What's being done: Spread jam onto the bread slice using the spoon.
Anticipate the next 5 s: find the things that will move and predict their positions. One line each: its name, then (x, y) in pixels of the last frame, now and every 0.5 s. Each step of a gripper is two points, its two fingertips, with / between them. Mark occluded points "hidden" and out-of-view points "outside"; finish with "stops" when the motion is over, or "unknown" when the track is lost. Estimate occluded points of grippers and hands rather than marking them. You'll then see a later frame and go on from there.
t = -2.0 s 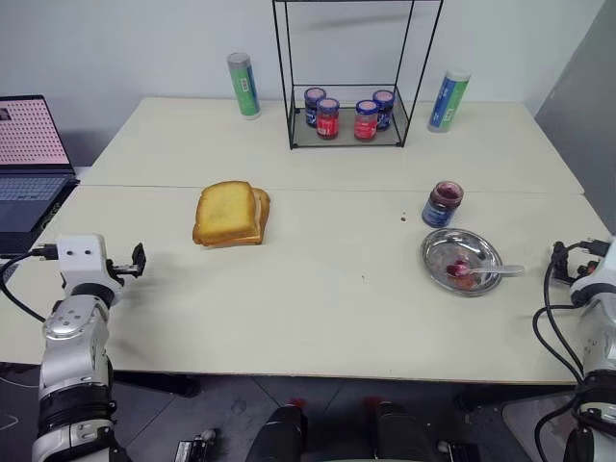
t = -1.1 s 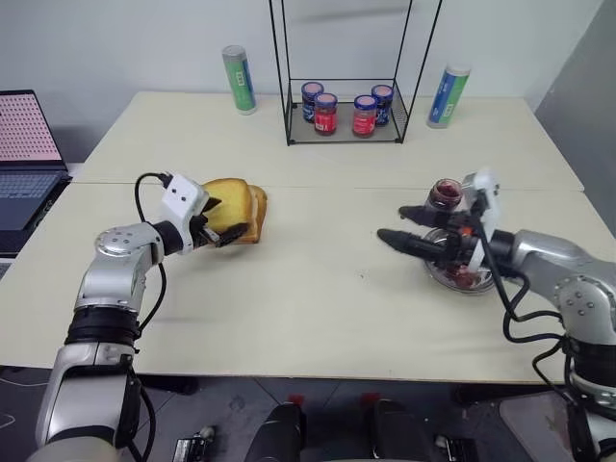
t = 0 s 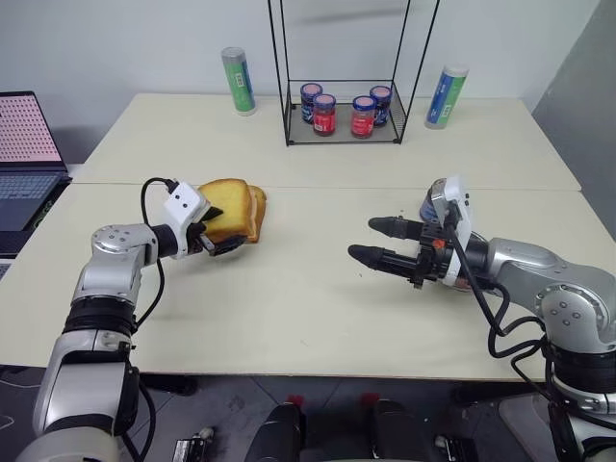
yellow toasted bread slice: (222, 210) (219, 206) (212, 198) (320, 245) (329, 263) stops
metal spoon: hidden hidden hidden hidden hidden hidden (484, 269) (484, 269) (484, 269) (481, 268) (487, 254)
left gripper: (247, 237)/(223, 212) (240, 223)/(223, 209) (230, 207)/(222, 201) (329, 255)/(323, 249) (335, 294)/(335, 279) (309, 295)/(303, 255) (387, 276)/(372, 230) (398, 275)/(383, 230) (400, 273)/(384, 228) (401, 273)/(385, 227) (394, 266)/(376, 221)
right gripper: (347, 249)/(368, 222) (348, 242)/(371, 218) (349, 235)/(372, 212) (367, 242)/(390, 219) (374, 244)/(399, 223) (425, 248)/(454, 238) (511, 264)/(520, 262) (503, 256)/(506, 246) (499, 265)/(498, 239) (503, 263)/(506, 251) (510, 241)/(512, 232)

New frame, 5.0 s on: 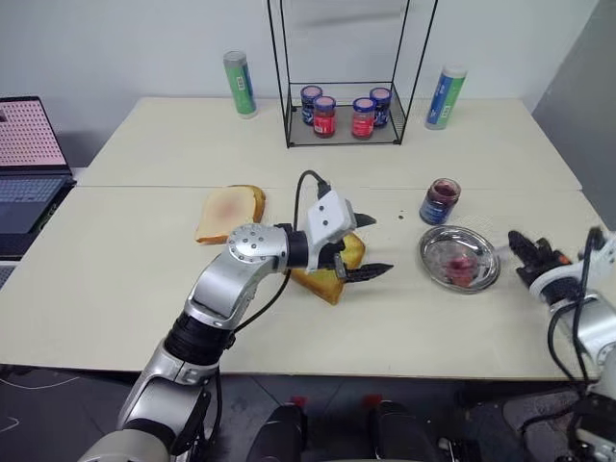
metal spoon: (487, 254) (472, 151) (475, 159) (460, 170) (459, 177) (469, 169) (471, 173) (475, 173) (478, 174) (421, 183) (348, 193)
left gripper: (394, 266)/(376, 221) (382, 221)/(361, 182) (382, 223)/(359, 184) (385, 220)/(363, 180) (383, 219)/(361, 179) (383, 218)/(360, 179) (384, 220)/(361, 180) (385, 222)/(363, 181) (387, 225)/(365, 184) (342, 259)/(319, 220) (286, 302)/(261, 266)
right gripper: (510, 241)/(512, 232) (494, 120)/(497, 111) (494, 130)/(496, 120) (463, 147)/(465, 139) (465, 155)/(467, 146) (487, 149)/(490, 140) (493, 153)/(496, 144) (500, 156)/(504, 146) (504, 156)/(508, 146) (442, 158)/(446, 150) (365, 163)/(368, 155)

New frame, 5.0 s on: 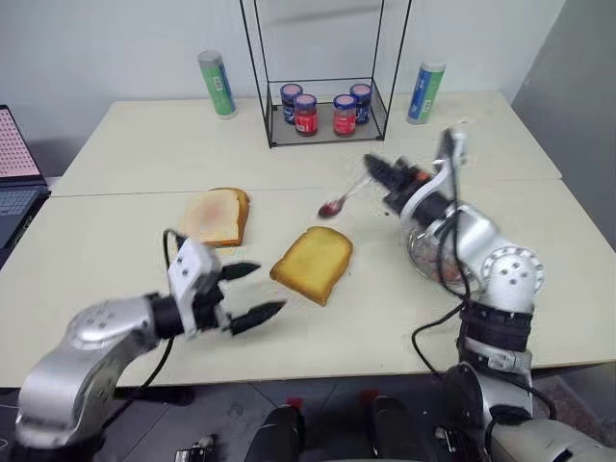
yellow toasted bread slice: (314, 265) (320, 265) (324, 263) (326, 261) stops
metal spoon: (348, 193) (321, 244) (354, 220) (359, 217) (359, 218) (350, 215) (322, 229) (326, 227) (328, 221) (326, 240) (324, 254)
left gripper: (286, 302)/(261, 266) (277, 303)/(244, 275) (290, 289)/(257, 260) (293, 287)/(261, 258) (294, 285)/(261, 256) (294, 284)/(262, 255) (294, 284)/(262, 255) (292, 280)/(260, 251) stops
right gripper: (365, 163)/(368, 155) (319, 215)/(321, 209) (350, 195)/(353, 190) (354, 192)/(357, 186) (352, 193)/(355, 188) (340, 190)/(344, 184) (304, 211)/(309, 202) (306, 213)/(310, 203) (307, 212)/(312, 201) (308, 235)/(311, 225) (307, 251)/(310, 241)

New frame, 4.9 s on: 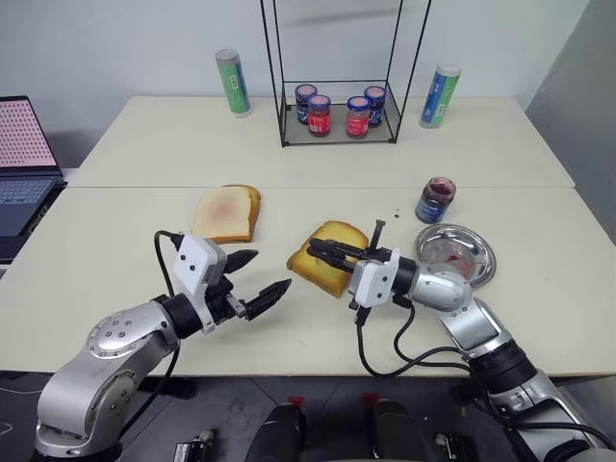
metal spoon: (324, 254) (324, 252) (324, 253) (330, 246) (335, 213) (338, 220) (353, 226) (350, 223) (350, 225) (378, 229) (422, 232)
left gripper: (292, 279)/(259, 251) (291, 278)/(258, 251) (291, 278)/(258, 251) (291, 278)/(258, 251) (292, 274)/(260, 247) (295, 274)/(262, 246) (295, 275)/(263, 247) (296, 276)/(264, 247) (296, 277)/(264, 248) (310, 277)/(281, 246) (343, 277)/(323, 239)
right gripper: (307, 251)/(310, 242) (306, 250)/(309, 240) (307, 251)/(310, 242) (313, 242)/(316, 233) (319, 198)/(325, 190) (339, 196)/(343, 189) (364, 198)/(367, 192) (362, 197)/(365, 191) (362, 201)/(365, 195) (390, 204)/(394, 198) (438, 206)/(441, 199)

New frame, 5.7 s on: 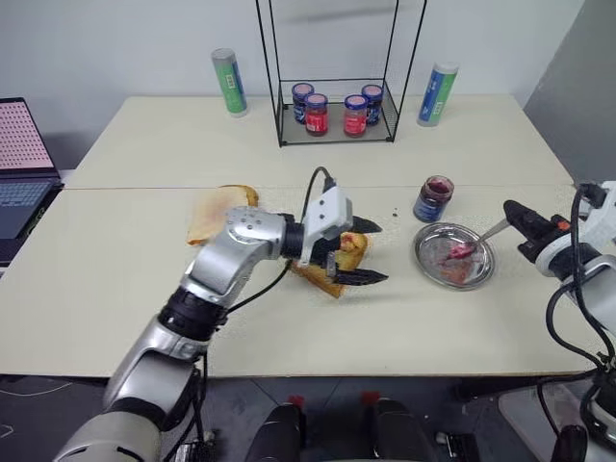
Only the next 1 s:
left gripper: (389, 277)/(382, 230) (409, 267)/(400, 222) (415, 264)/(405, 219)
right gripper: (504, 210)/(508, 201) (508, 223)/(509, 210) (504, 238)/(502, 220)

